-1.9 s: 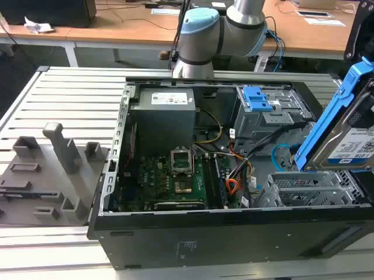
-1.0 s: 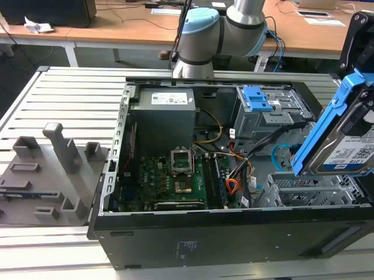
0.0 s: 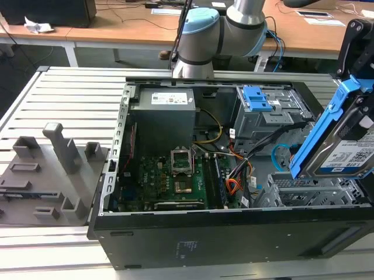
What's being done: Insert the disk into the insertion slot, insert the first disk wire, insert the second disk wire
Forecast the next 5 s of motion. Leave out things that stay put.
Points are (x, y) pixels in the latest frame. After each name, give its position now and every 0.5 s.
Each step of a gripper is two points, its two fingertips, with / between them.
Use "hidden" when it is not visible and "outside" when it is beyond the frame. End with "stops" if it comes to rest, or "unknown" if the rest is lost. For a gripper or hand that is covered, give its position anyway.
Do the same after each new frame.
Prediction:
hard disk in blue caddy: (353, 132) (350, 136) (349, 139) (347, 141) (345, 144) (343, 147) (340, 149) (334, 145) (330, 146) (327, 149) (322, 154)
gripper: (335, 120)/(347, 135) (333, 123)/(344, 139) (331, 126)/(342, 141) (329, 128)/(340, 143) (327, 131)/(338, 147) (325, 134)/(335, 150) (322, 135)/(332, 150) (316, 130)/(325, 144) (313, 134)/(322, 149) (310, 139)/(319, 153) (307, 144)/(315, 158)

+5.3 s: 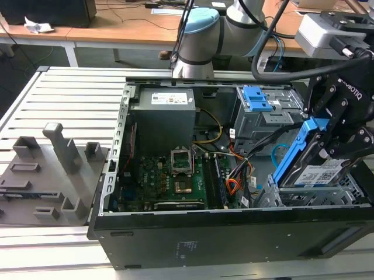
hard disk in blue caddy: (320, 157) (318, 158) (313, 166) (302, 185) (297, 192) stops
gripper: (306, 146)/(314, 160) (304, 149)/(311, 163) (304, 149)/(311, 163) (303, 147)/(313, 165) (305, 152)/(310, 161) (307, 156)/(307, 156) (310, 156)/(311, 156) (313, 159)/(313, 159) (311, 163)/(311, 163) (309, 167)/(309, 167) (307, 169)/(308, 169)

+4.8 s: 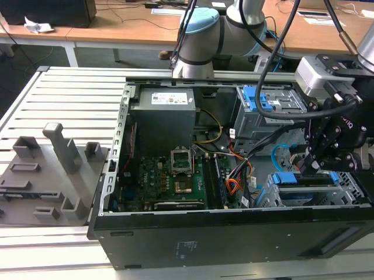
gripper: (307, 169)/(308, 169) (307, 169)/(308, 169) (307, 169)/(308, 169) (307, 169)/(307, 169) (305, 164)/(305, 165) (301, 158)/(301, 158) (299, 154)/(299, 154) (300, 154)/(300, 155) (299, 150)/(299, 150) (301, 147)/(301, 147) (305, 144)/(305, 144)

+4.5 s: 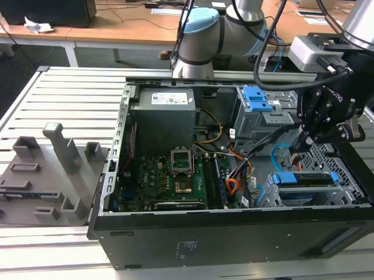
gripper: (301, 147)/(301, 147) (305, 144)/(305, 144) (306, 140)/(306, 140) (306, 140)/(306, 140) (303, 136)/(308, 145) (303, 136)/(308, 144) (303, 136)/(307, 144) (305, 136)/(308, 144) (301, 140)/(304, 149) (300, 142)/(303, 150) (301, 145)/(302, 147)

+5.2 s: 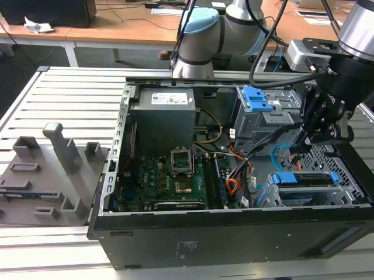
disk power connector with red and orange wires: (295, 158) (297, 157) (299, 157) (301, 159) (303, 161) (305, 163) (306, 165) (307, 166) (309, 167) stops
gripper: (301, 145)/(302, 147) (304, 145)/(305, 147) (307, 145)/(308, 148) (309, 149)/(310, 152) (314, 157)/(315, 160) (315, 159)/(316, 162) (314, 161)/(315, 164) (314, 164)/(316, 167) (316, 165)/(318, 169) stops

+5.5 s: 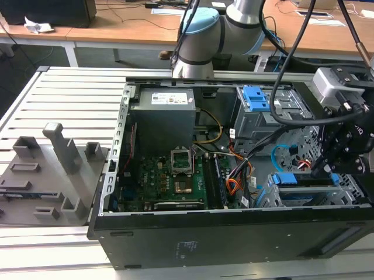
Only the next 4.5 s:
gripper: (319, 169)/(320, 172) (319, 170)/(320, 174) (318, 171)/(320, 175) (317, 170)/(320, 177) (322, 164)/(325, 171) (324, 161)/(327, 167) (327, 161)/(327, 161) (328, 159)/(328, 160) (323, 159)/(323, 160) (318, 160)/(318, 160)

